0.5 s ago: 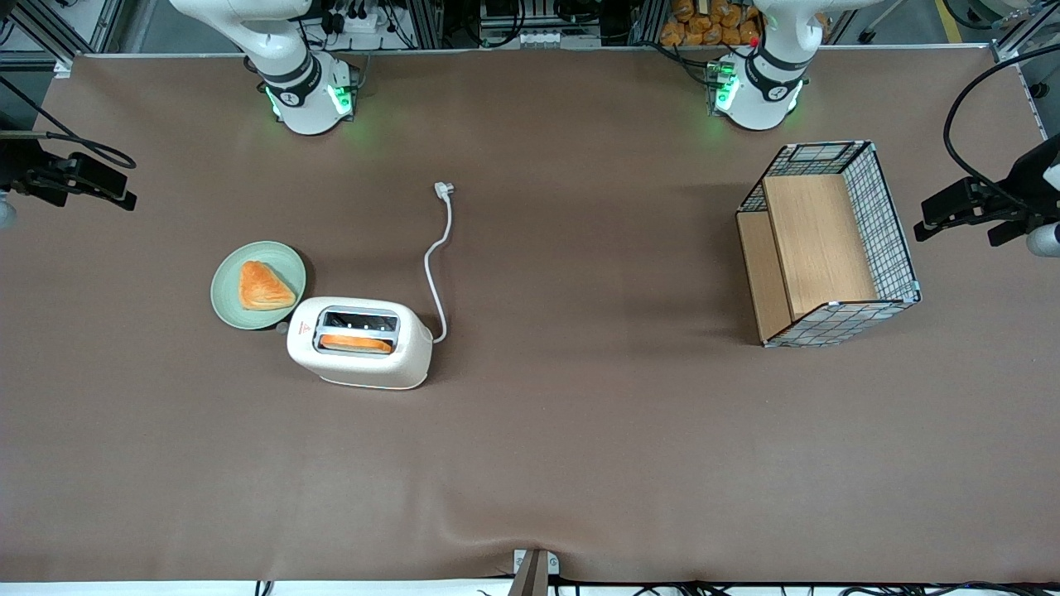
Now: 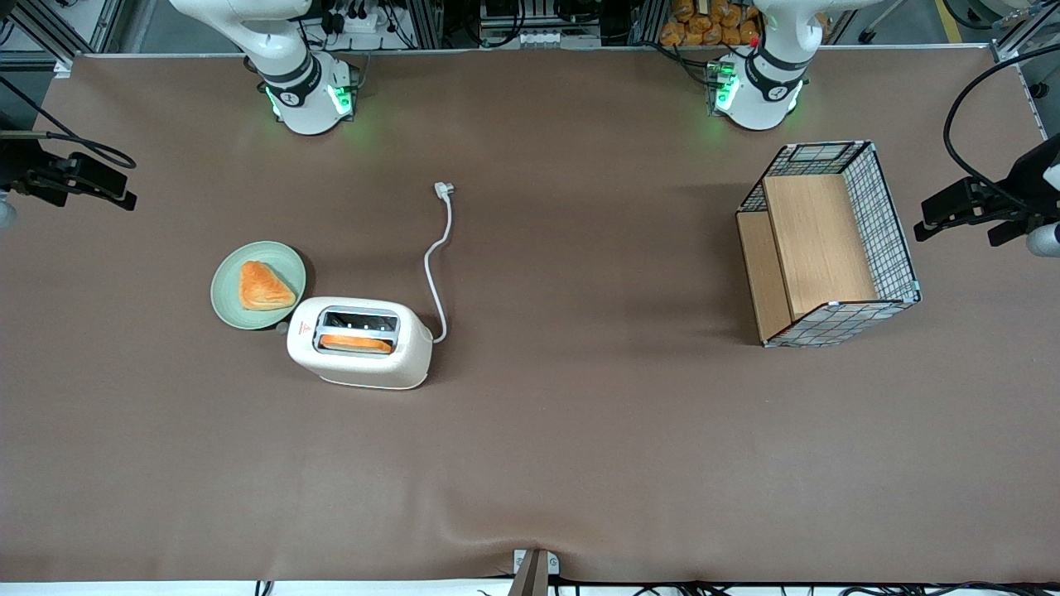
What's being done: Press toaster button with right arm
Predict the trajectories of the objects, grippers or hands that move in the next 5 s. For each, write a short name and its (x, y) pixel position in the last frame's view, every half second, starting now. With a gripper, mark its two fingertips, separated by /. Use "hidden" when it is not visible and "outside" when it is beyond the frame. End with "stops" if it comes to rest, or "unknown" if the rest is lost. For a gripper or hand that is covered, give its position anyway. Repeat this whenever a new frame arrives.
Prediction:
left gripper: (136, 199)/(132, 209) (151, 217)/(148, 227) (165, 235)/(164, 245) (200, 261)/(199, 270) (240, 288)/(238, 295) (260, 308)/(258, 314) (279, 326)/(277, 333) (288, 333)/(286, 340) stops

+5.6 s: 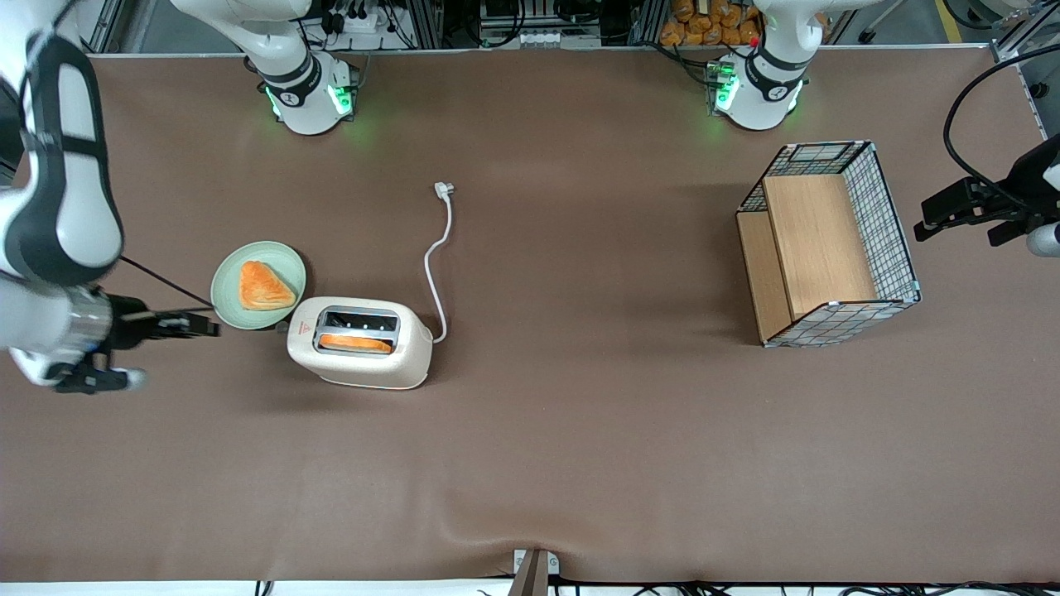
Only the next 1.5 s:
left gripper: (220, 324)/(219, 333) (176, 282)/(174, 292) (132, 240)/(129, 252) (117, 219)/(114, 231)

